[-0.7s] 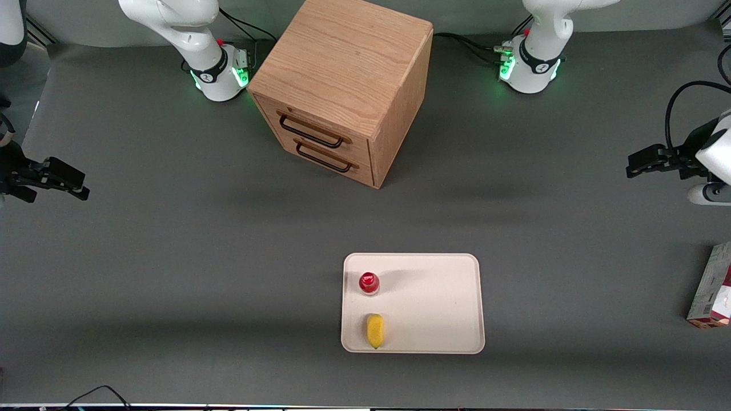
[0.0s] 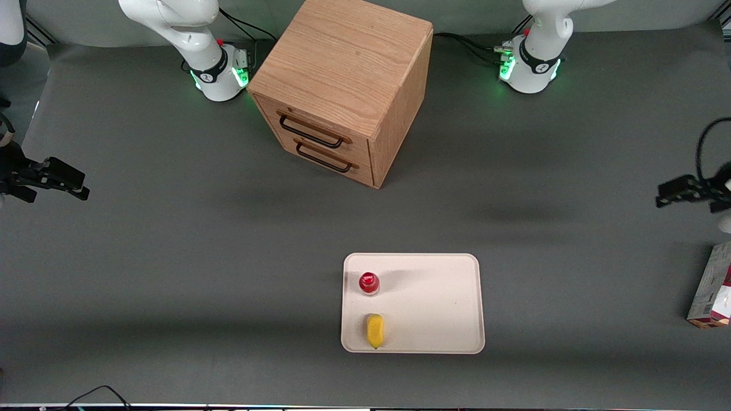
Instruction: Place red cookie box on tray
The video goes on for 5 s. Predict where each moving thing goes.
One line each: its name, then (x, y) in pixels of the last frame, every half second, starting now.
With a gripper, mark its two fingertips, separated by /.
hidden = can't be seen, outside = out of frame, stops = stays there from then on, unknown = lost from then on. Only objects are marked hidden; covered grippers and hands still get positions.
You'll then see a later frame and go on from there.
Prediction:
red cookie box: (715, 285) (715, 285) (715, 285) (715, 285) (717, 285) (706, 274) (621, 260) (516, 256) (474, 283) (468, 289) (463, 295)
gripper: (657, 203)/(707, 208) (710, 247)/outside (702, 267)/outside (705, 273)/outside (721, 285)/(723, 287) (722, 278)/(724, 278) (621, 261)/(623, 261) (506, 258)/(508, 258) (468, 289)/(470, 289) (459, 297)/(460, 297) (457, 300)/(479, 298)

